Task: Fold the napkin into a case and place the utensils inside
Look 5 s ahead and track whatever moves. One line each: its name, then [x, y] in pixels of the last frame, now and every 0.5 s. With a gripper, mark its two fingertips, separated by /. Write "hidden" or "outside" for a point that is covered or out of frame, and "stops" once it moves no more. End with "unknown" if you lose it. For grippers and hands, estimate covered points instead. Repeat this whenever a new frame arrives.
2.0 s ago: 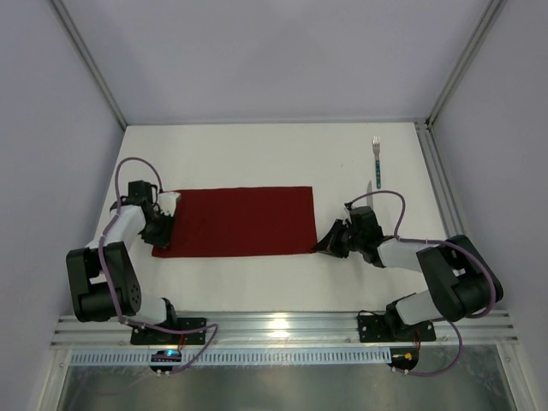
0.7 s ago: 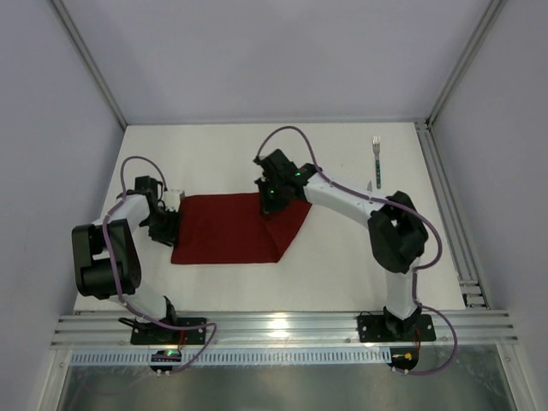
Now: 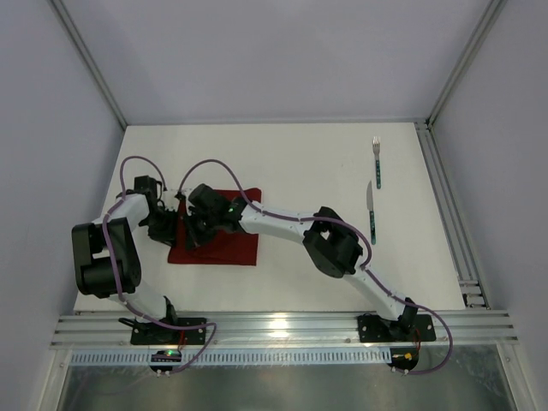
dark red cloth napkin: [216, 228] [214, 228] [214, 228] [214, 228] [214, 228] [215, 232] [230, 265] [230, 265] [230, 265] [230, 263] [227, 260]
robot's left gripper: [174, 245]/[175, 245] [174, 245]/[175, 245] [167, 243]/[174, 244] [163, 235]/[177, 237] [171, 245]/[183, 248] [171, 242]/[182, 245] [179, 241]/[190, 246] [180, 250]/[190, 256] [181, 246]/[191, 251] [186, 249]/[187, 249] [177, 240]/[178, 240]
robot's right gripper: [187, 249]/[187, 249] [179, 251]/[179, 251] [179, 253]/[190, 247] [241, 197]/[252, 197] [248, 205]/[258, 207] [257, 213]/[257, 213] [272, 289]/[281, 289] [269, 226]/[279, 225] [259, 232]/[265, 230] [258, 228]/[258, 228] [239, 209]/[239, 209]

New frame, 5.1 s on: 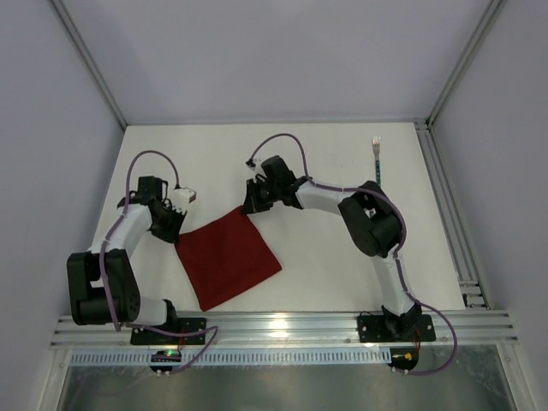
dark red cloth napkin: [227, 259] [227, 259] [226, 258] [225, 257] [224, 257] [223, 257] [225, 254] [233, 242] [241, 230] stops
robot's left gripper: [177, 241]/[177, 241] [177, 244]/[178, 245] [171, 238]/[182, 243] [172, 236]/[181, 239] [175, 243]/[175, 243] [172, 244]/[174, 245] [163, 240]/[173, 244] [170, 247]/[179, 249] [182, 211]/[192, 214] [196, 213]/[203, 217] [198, 225]/[205, 228]
robot's right gripper: [242, 213]/[242, 213] [248, 218]/[248, 218] [243, 213]/[243, 213] [236, 211]/[236, 211] [234, 215]/[242, 213] [258, 228]/[269, 225] [268, 256]/[278, 255] [269, 258]/[271, 258] [284, 232]/[284, 232] [300, 223]/[309, 223] [229, 244]/[229, 244]

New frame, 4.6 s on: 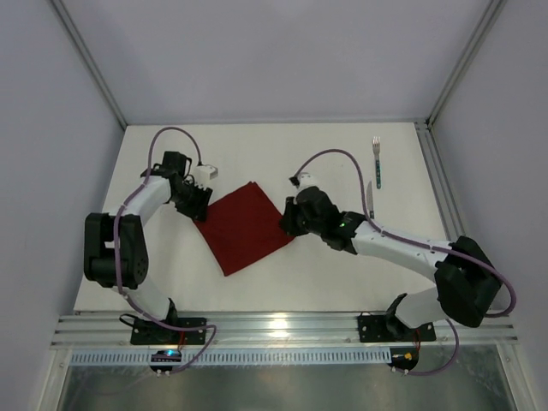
dark red cloth napkin: [242, 228] [242, 229] [243, 233] [243, 239] [243, 239] stops
robot's left gripper: [199, 217]/[205, 220] [198, 227]/[205, 230] [199, 227]/[206, 230] [199, 227]/[206, 230] [199, 227]/[207, 231] [213, 235]/[220, 242] [219, 267]/[223, 275] [220, 266]/[224, 274] [196, 214]/[199, 216] [194, 222]/[198, 224] [195, 222]/[199, 223]
robot's right gripper: [281, 224]/[283, 224] [226, 252]/[226, 252] [227, 269]/[227, 269] [225, 291]/[225, 291] [228, 272]/[228, 272] [250, 268]/[250, 268] [267, 261]/[267, 261] [303, 250]/[303, 250] [295, 230]/[296, 230] [273, 215]/[278, 214] [267, 198]/[274, 197]

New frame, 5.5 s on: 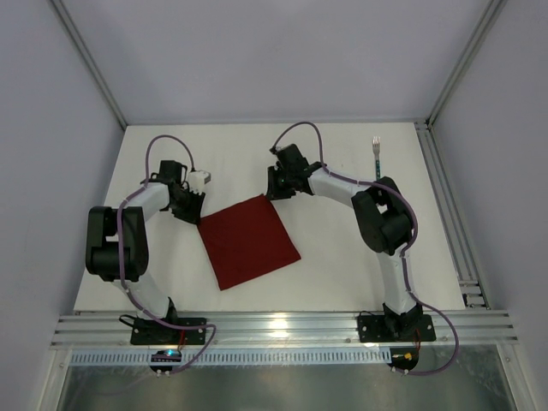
robot's left gripper: [197, 222]/[200, 223] [197, 222]/[200, 223] [197, 222]/[200, 223] [197, 222]/[200, 223] [197, 222]/[200, 223] [196, 222]/[200, 223] [187, 219]/[195, 222] [191, 211]/[201, 216] [201, 221]/[210, 226] [201, 230]/[208, 234] [201, 230]/[208, 234]
robot's right gripper: [267, 200]/[270, 200] [268, 202]/[268, 202] [249, 213]/[249, 213] [224, 268]/[224, 268] [221, 275]/[221, 275] [221, 280]/[221, 280] [222, 284]/[223, 282] [217, 269]/[223, 260] [267, 263]/[269, 262] [278, 257]/[280, 257] [291, 249]/[299, 244]

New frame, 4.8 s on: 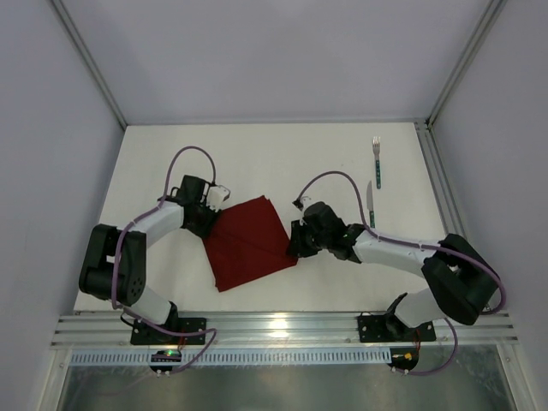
dark red cloth napkin: [246, 243] [246, 243] [246, 243] [247, 242] [247, 242] [247, 241] [247, 240] [247, 237] [247, 234] [247, 229] [247, 229]
robot's left gripper: [201, 230]/[208, 234] [201, 230]/[208, 234] [201, 230]/[208, 234] [201, 230]/[208, 234] [201, 230]/[208, 234] [204, 230]/[215, 242] [229, 266]/[230, 291] [227, 268]/[228, 290] [225, 276]/[225, 276] [225, 261]/[225, 261] [225, 261]/[225, 261]
robot's right gripper: [287, 252]/[290, 251] [299, 253]/[305, 238] [296, 269]/[294, 253] [294, 261]/[294, 260] [296, 258]/[296, 256] [290, 260]/[291, 245] [292, 239]/[301, 228] [293, 242]/[302, 234] [297, 240]/[308, 237] [294, 246]/[306, 247] [274, 262]/[282, 271]

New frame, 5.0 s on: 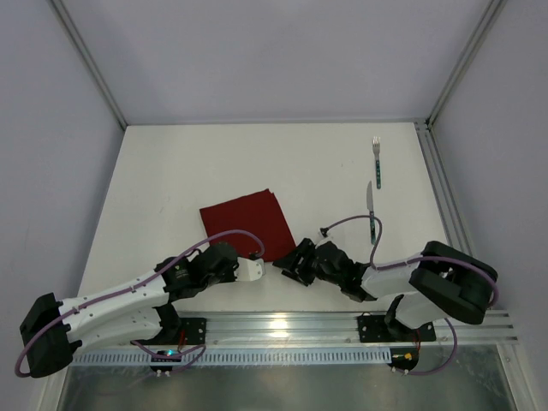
dark red cloth napkin: [247, 229] [247, 230] [244, 230] [242, 234] [242, 235] [243, 233] [246, 228] [256, 220] [295, 222] [332, 226] [357, 245]
robot's left gripper: [225, 261]/[225, 261] [224, 260]/[224, 260] [224, 263]/[224, 263] [223, 276]/[223, 276] [224, 269]/[224, 289] [225, 268]/[226, 276] [228, 266]/[228, 266] [235, 244]/[235, 244] [264, 235]/[264, 235] [300, 240]/[300, 240] [322, 254]/[322, 254]
robot's right gripper: [274, 262]/[282, 271] [268, 253]/[274, 265] [278, 249]/[281, 257] [280, 252]/[280, 252] [280, 252]/[280, 252] [280, 251]/[280, 251] [282, 241]/[282, 241] [286, 203]/[286, 203] [317, 201]/[317, 201] [363, 199]/[363, 199] [381, 210]/[381, 210]

